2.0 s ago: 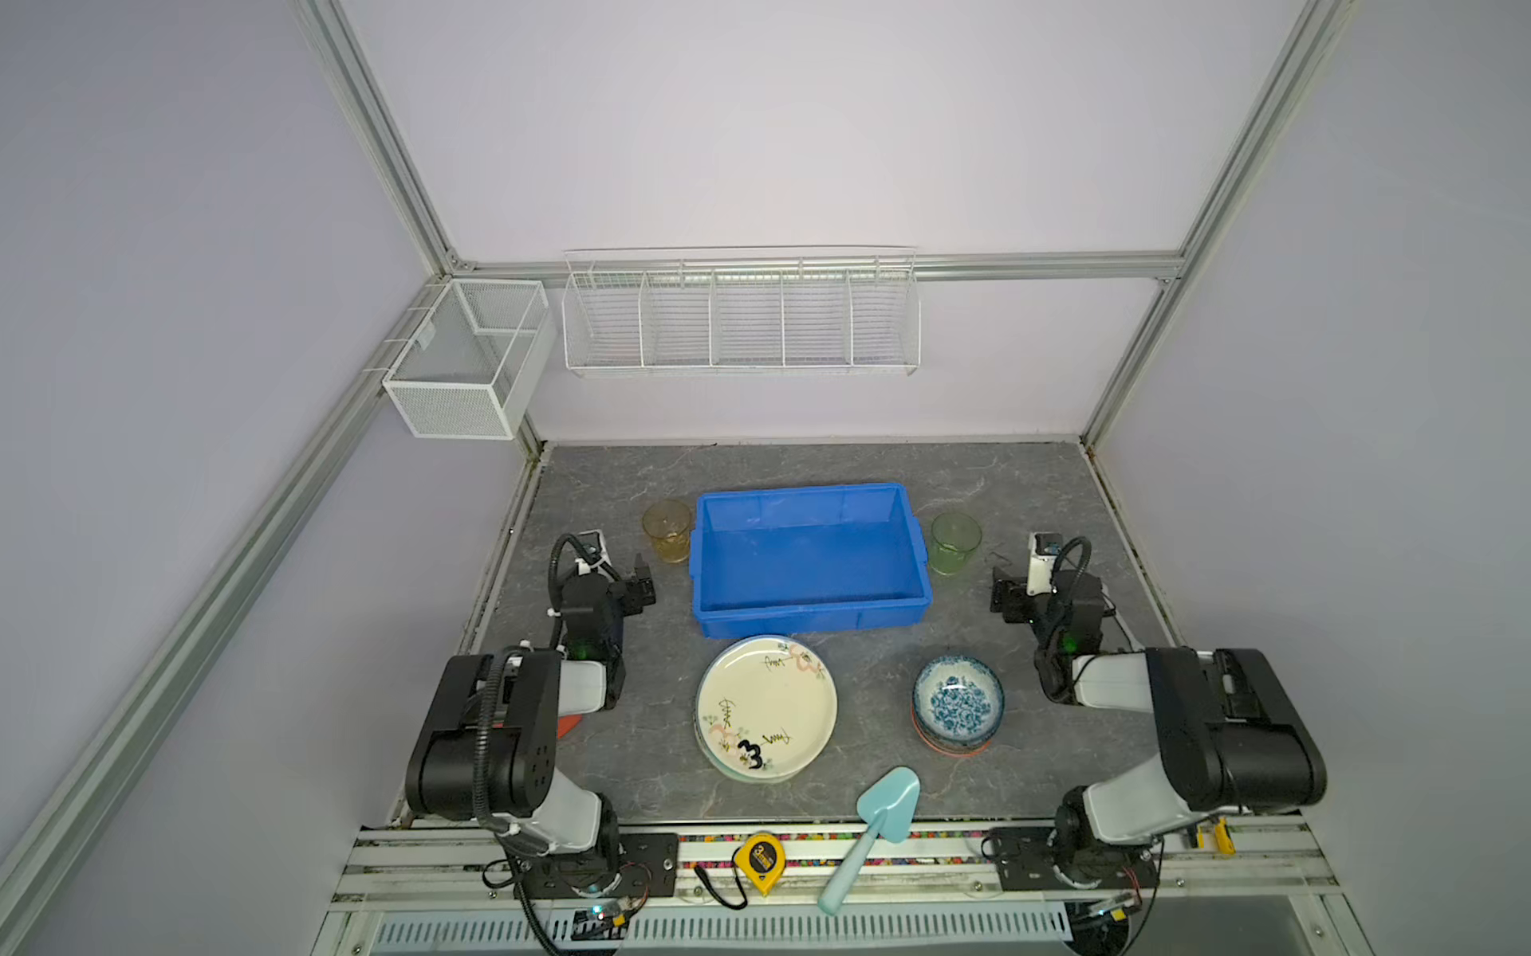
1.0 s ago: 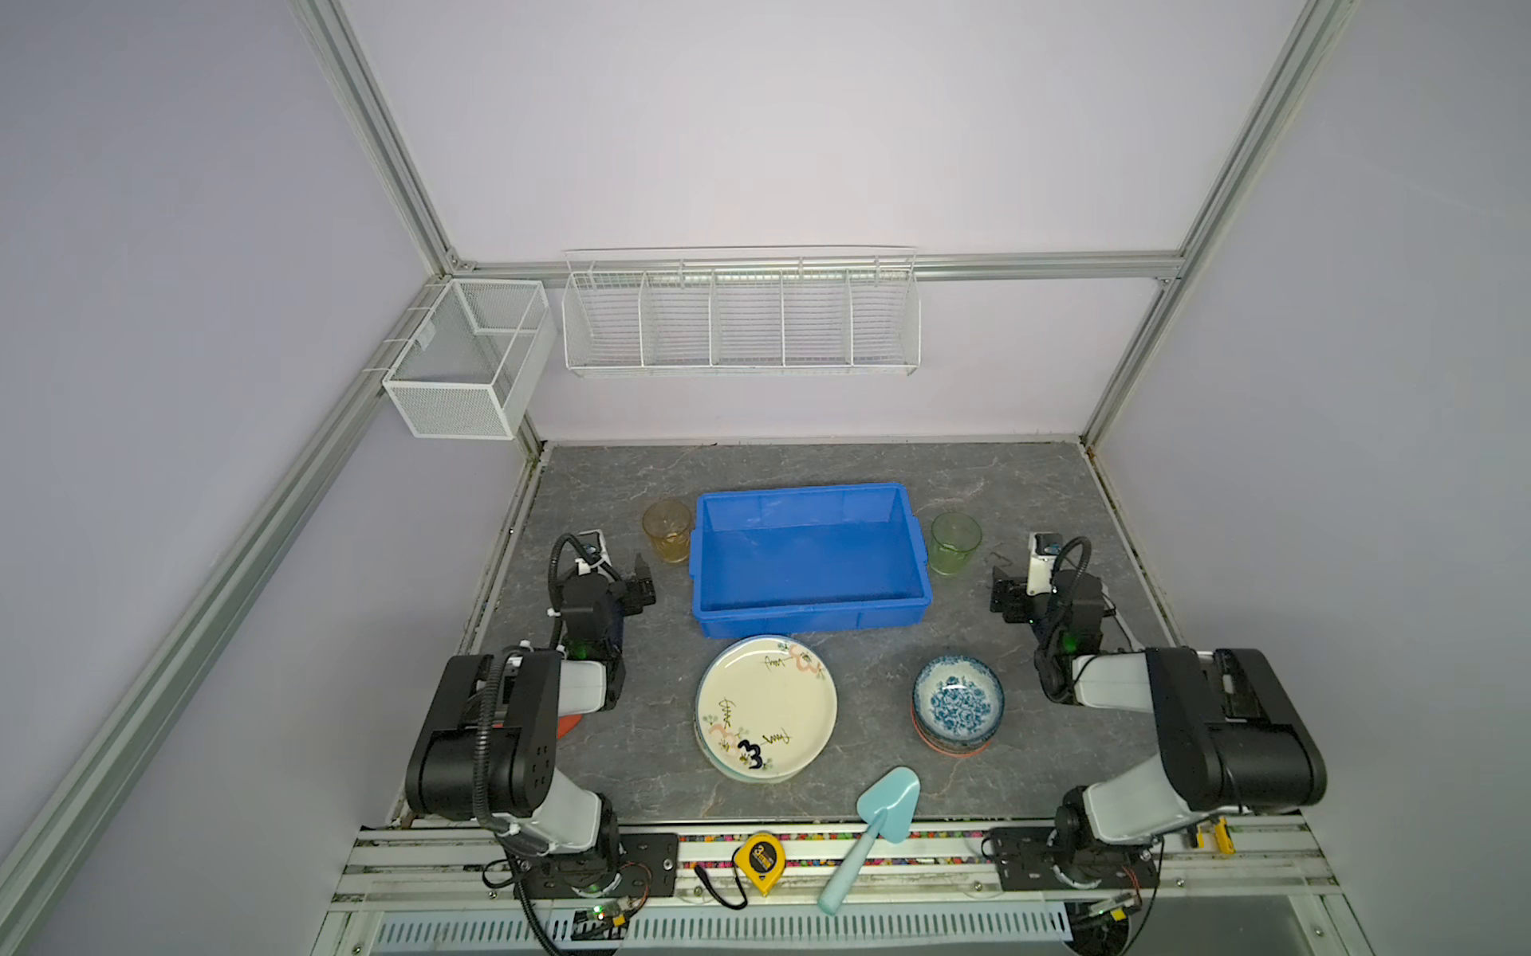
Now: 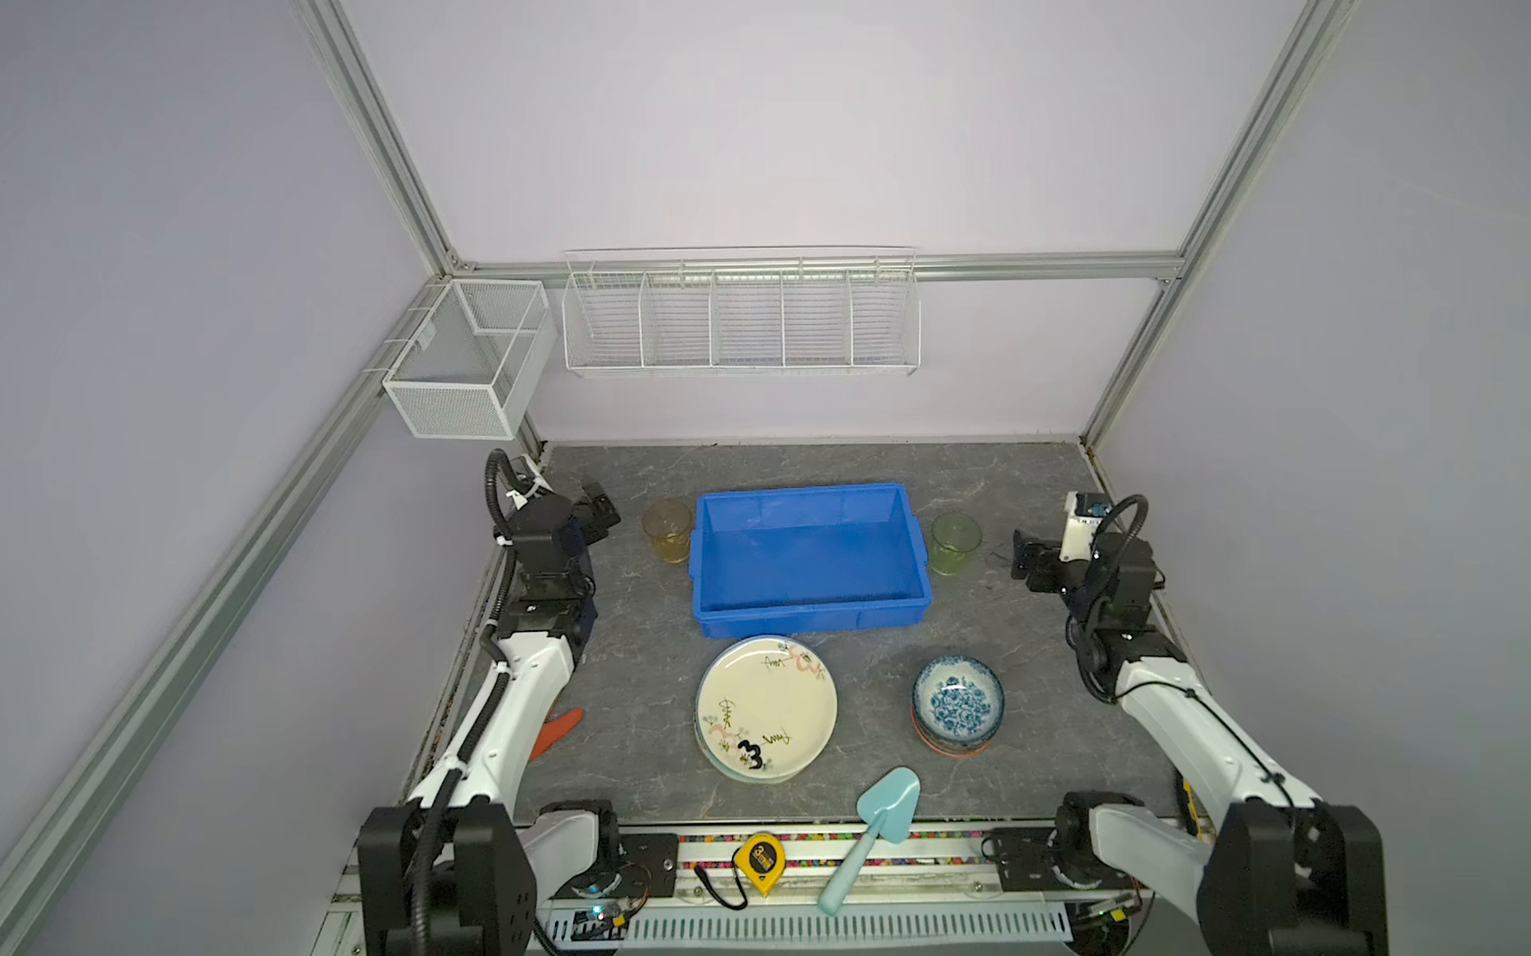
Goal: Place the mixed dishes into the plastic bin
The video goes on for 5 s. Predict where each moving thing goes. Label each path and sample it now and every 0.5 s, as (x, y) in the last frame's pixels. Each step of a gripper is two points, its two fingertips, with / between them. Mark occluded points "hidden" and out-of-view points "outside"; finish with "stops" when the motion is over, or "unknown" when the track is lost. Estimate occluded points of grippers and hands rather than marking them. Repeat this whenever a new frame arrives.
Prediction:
robot's left gripper: (523, 508)/(587, 479) (560, 542)/(621, 512) (593, 593)/(651, 561) (621, 631)/(677, 598) (670, 646)/(729, 621) (710, 646)/(770, 625) (718, 641)/(778, 621) (721, 639)/(780, 619) (723, 640)/(782, 620) (738, 648)/(798, 633) (798, 657)/(861, 648)
robot's right gripper: (1020, 528)/(1073, 533) (1007, 547)/(1059, 557) (996, 606)/(1048, 613) (992, 654)/(1053, 661) (995, 674)/(1034, 677) (989, 679)/(1014, 681) (988, 679)/(1003, 679) stops

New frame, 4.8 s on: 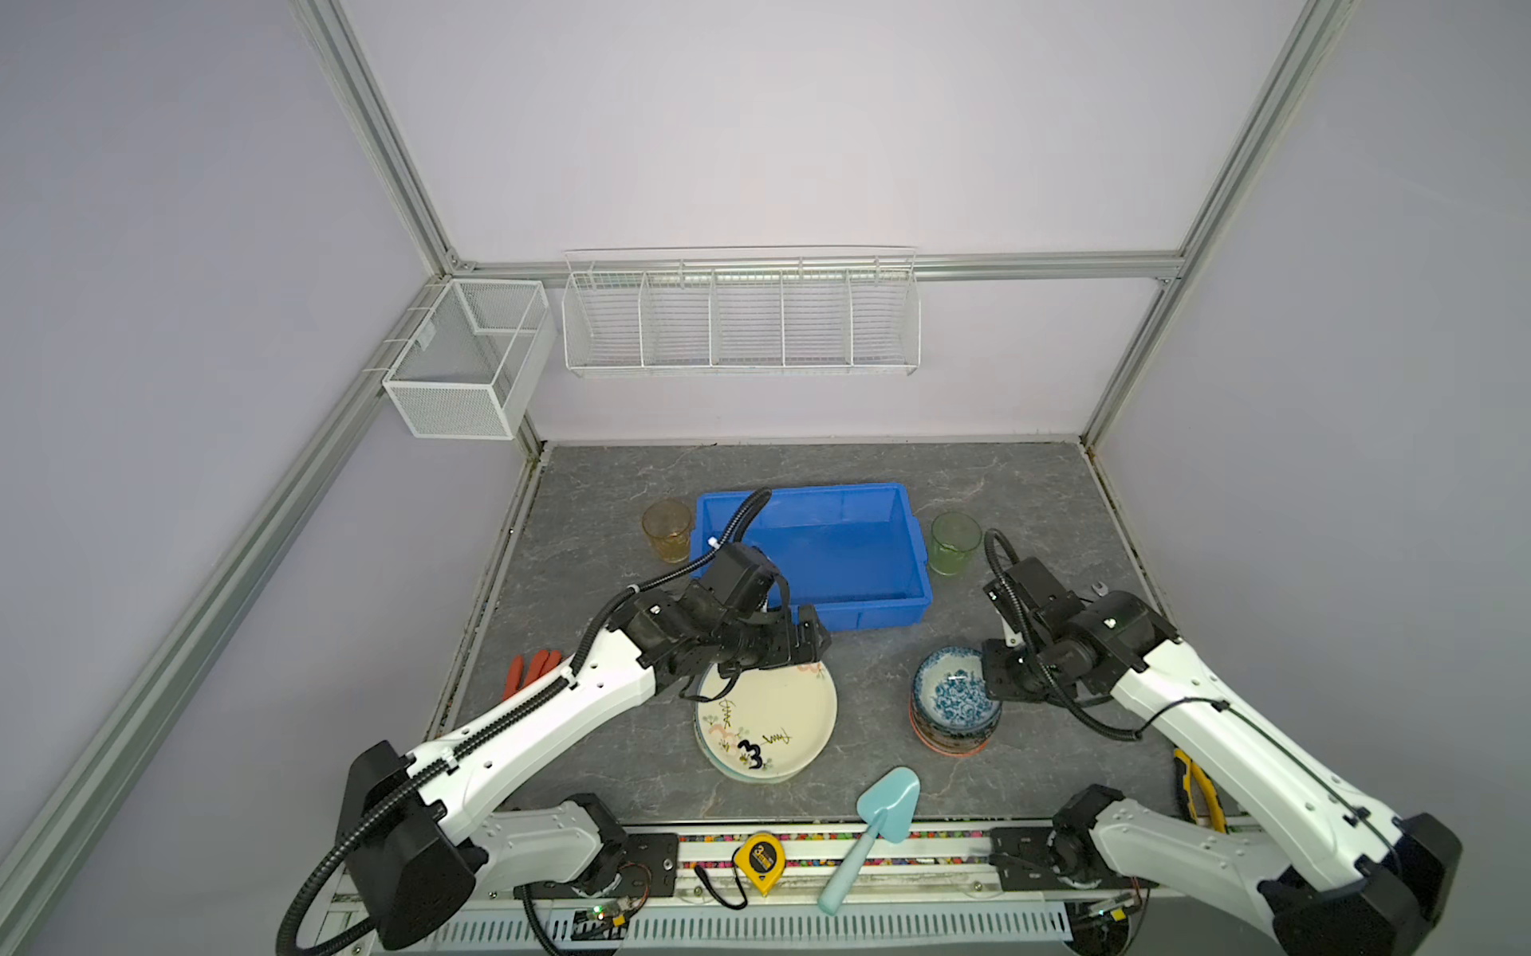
blue floral bowl: (957, 691) (945, 669) (937, 663) (931, 656) (929, 655) (925, 657) (909, 641) (892, 595) (878, 549) (879, 561) (880, 573)
robot's left gripper: (767, 654)/(828, 641) (824, 660)/(883, 654) (856, 664)/(901, 661) (883, 663)/(908, 661) (887, 670)/(901, 669) (885, 663)/(890, 663) (873, 665)/(878, 665) (843, 560)/(847, 559) (849, 554)/(853, 554) (848, 580)/(852, 580) (851, 589)/(855, 589)
robot's right gripper: (997, 676)/(999, 676) (986, 660)/(988, 660) (973, 655)/(975, 656) (967, 648)/(968, 648) (968, 645)/(970, 645) (964, 648)/(967, 648) (953, 636)/(987, 639) (964, 638)/(1018, 646) (981, 651)/(1034, 663) (986, 663)/(1040, 676) (980, 666)/(1035, 679)

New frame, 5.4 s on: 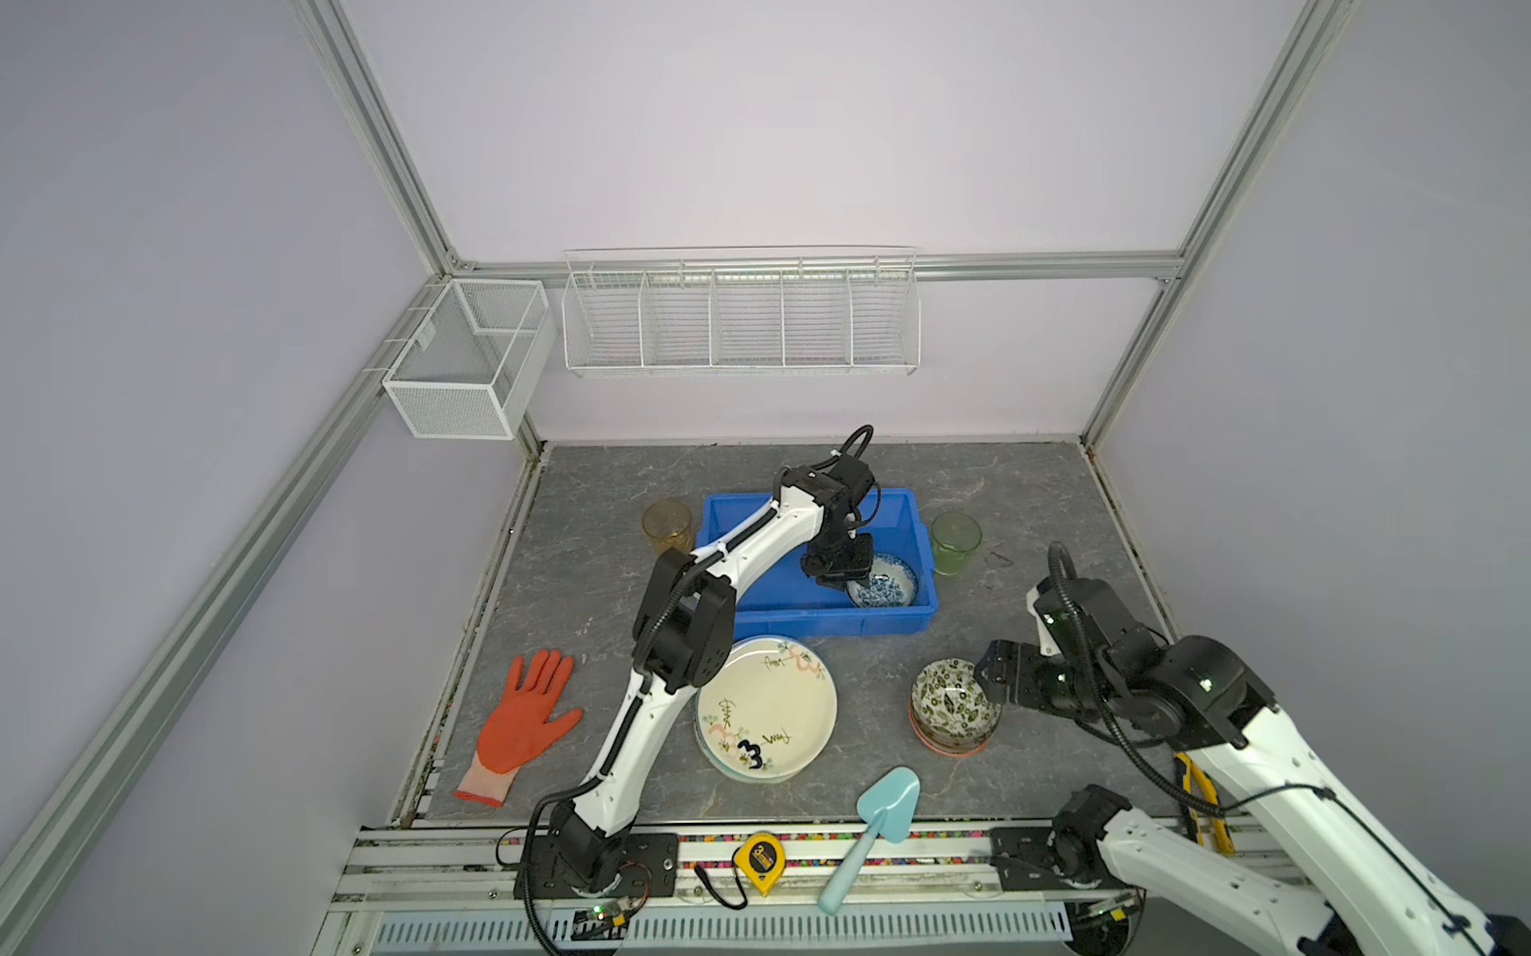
dark leaf-patterned bowl: (954, 700) (954, 700) (954, 700) (954, 700) (953, 700) (951, 699) (950, 697) (947, 684) (942, 674) stops
robot's left gripper: (848, 588)/(872, 587) (831, 579)/(887, 577) (807, 568)/(869, 565) (774, 604)/(837, 598) (767, 610)/(831, 603) (762, 617)/(826, 609) (777, 633)/(843, 625) (825, 665)/(891, 660) (862, 672)/(910, 670) (886, 673)/(908, 672) (896, 673)/(900, 673)
robot's right gripper: (976, 667)/(1032, 680) (965, 676)/(1030, 689) (974, 687)/(1009, 693) (976, 688)/(1001, 691) (979, 690)/(995, 692) (987, 690)/(992, 691) (989, 686)/(991, 687) (987, 675)/(989, 675) (981, 670)/(982, 671) stops

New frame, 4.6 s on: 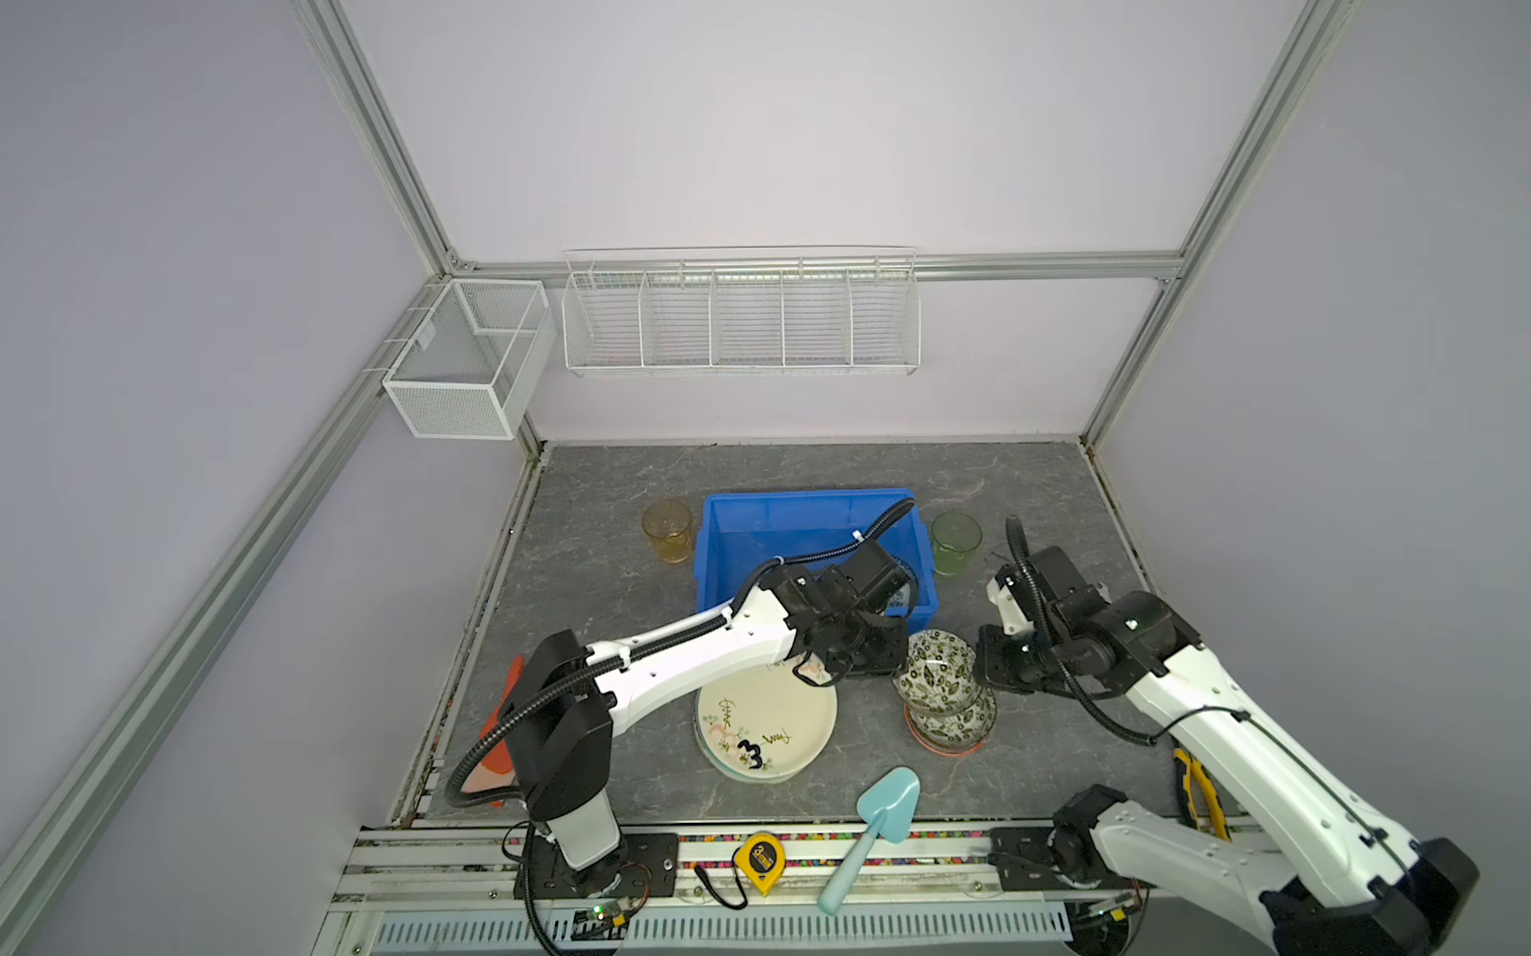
dark leaf-patterned bowl: (935, 669) (934, 671) (920, 643) (891, 582) (885, 561) (881, 568) stops
robot's left gripper: (892, 671)/(907, 670) (896, 673)/(900, 673) (894, 660)/(898, 660) (854, 582)/(858, 582) (851, 560)/(854, 560) (850, 567)/(853, 567) (851, 572)/(863, 572) (839, 574)/(880, 575) (818, 553)/(877, 551) (778, 584)/(841, 580) (754, 610)/(819, 604)
robot's right gripper: (974, 666)/(976, 667) (974, 664)/(976, 664) (963, 647)/(996, 654) (979, 652)/(1033, 664) (1000, 677)/(1055, 694) (1017, 697)/(1071, 719) (1015, 703)/(1070, 725) (1002, 697)/(1061, 720) (980, 695)/(1019, 706) (971, 696)/(999, 702) (973, 695)/(989, 697)

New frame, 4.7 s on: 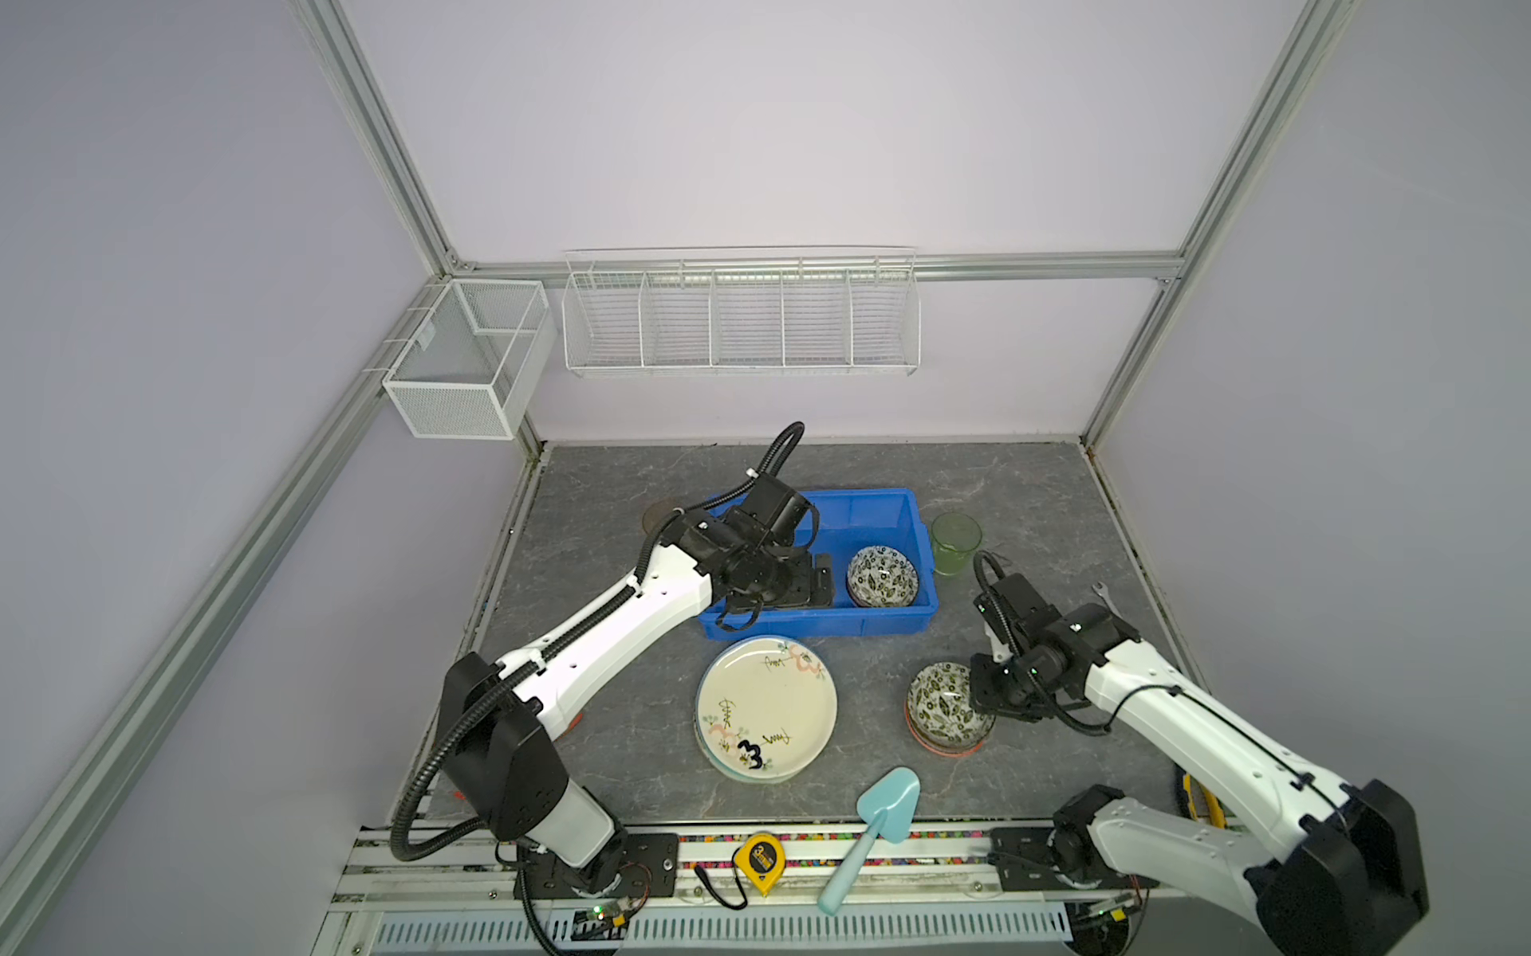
dark leaf-patterned bowl: (950, 703) (948, 694) (946, 686) (944, 678) (940, 672) (937, 666) (923, 640) (903, 601) (885, 564) stops
robot's left gripper: (769, 598)/(832, 592) (749, 616)/(814, 609) (744, 627)/(809, 618) (810, 646)/(877, 644) (868, 658)/(914, 662) (888, 657)/(908, 660) (893, 661)/(897, 662) (881, 624)/(885, 625) (852, 562)/(855, 562) stops
robot's right gripper: (971, 695)/(995, 699) (977, 696)/(987, 698) (982, 695)/(984, 696) (979, 674)/(981, 674) (970, 663)/(973, 663) (970, 665)/(972, 665) (964, 661)/(974, 663) (966, 653)/(1018, 663) (992, 676)/(1048, 691) (1011, 699)/(1067, 719) (1010, 705)/(1066, 726)

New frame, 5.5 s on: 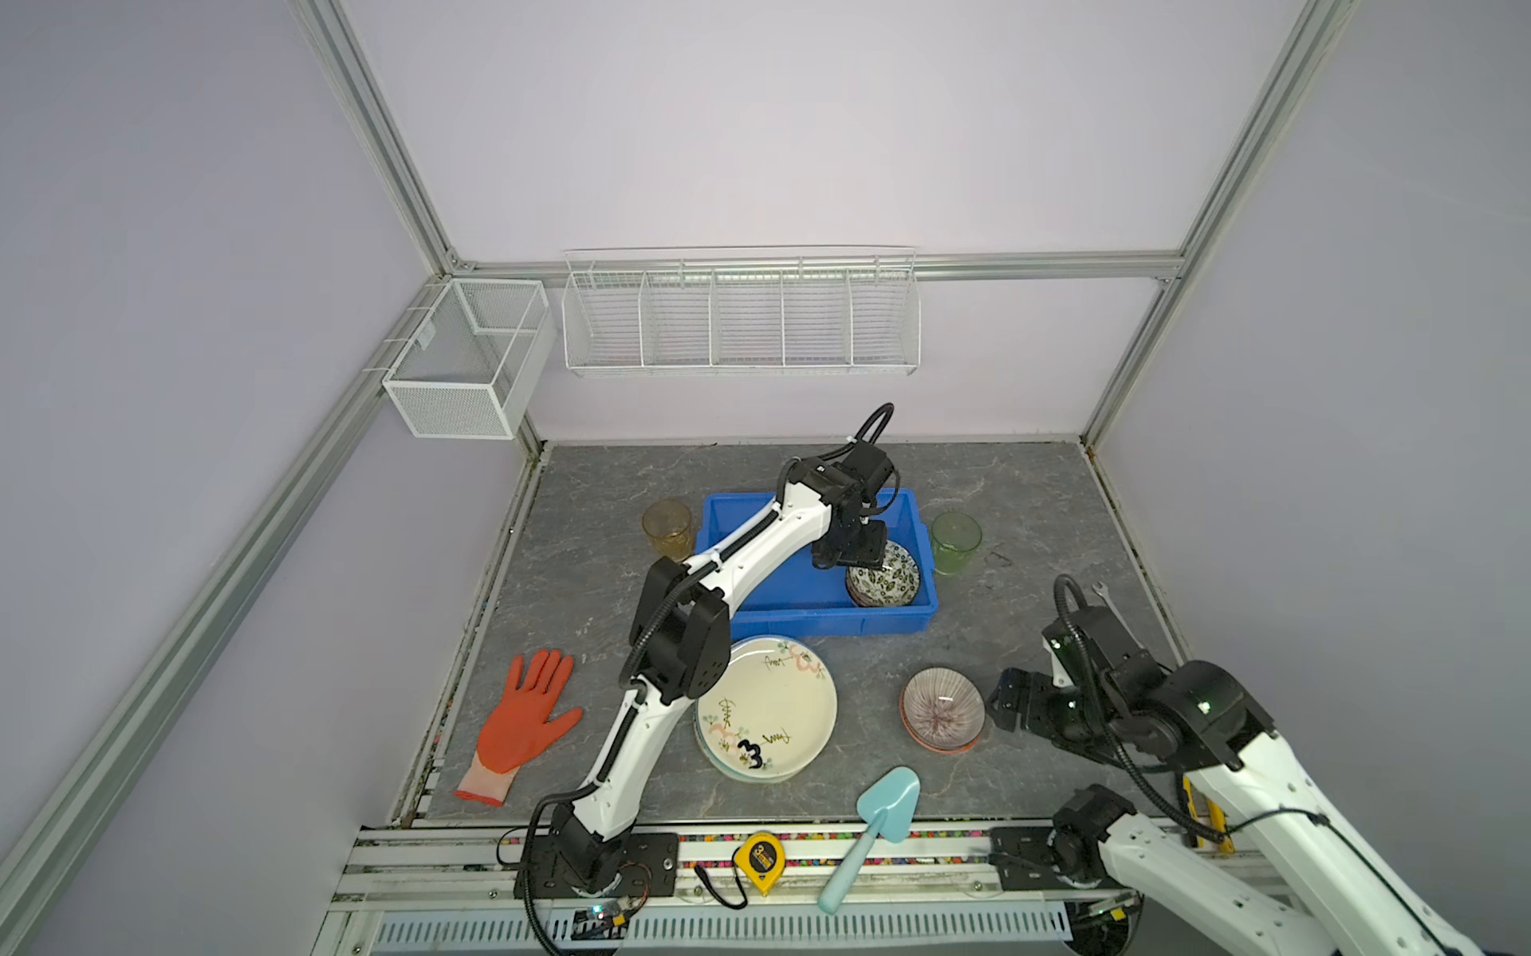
pink striped bowl: (942, 707) (942, 707) (942, 707) (942, 707) (939, 705) (934, 702) (930, 689) (928, 679) (927, 674) (926, 667) (926, 657)
robot's left gripper: (848, 563)/(883, 567) (826, 554)/(885, 559) (792, 581)/(854, 584) (773, 595)/(837, 595) (763, 606)/(828, 605) (767, 605)/(831, 603) (804, 631)/(871, 633) (848, 670)/(907, 676) (874, 665)/(905, 668) (887, 664)/(895, 665) (889, 659)/(894, 659)
robot's right gripper: (988, 699)/(1047, 721) (969, 704)/(1010, 717) (961, 704)/(987, 710) (966, 707)/(981, 709) (963, 696)/(978, 698) (968, 699)/(970, 699) (969, 696)/(971, 696) (963, 670)/(965, 671) stops

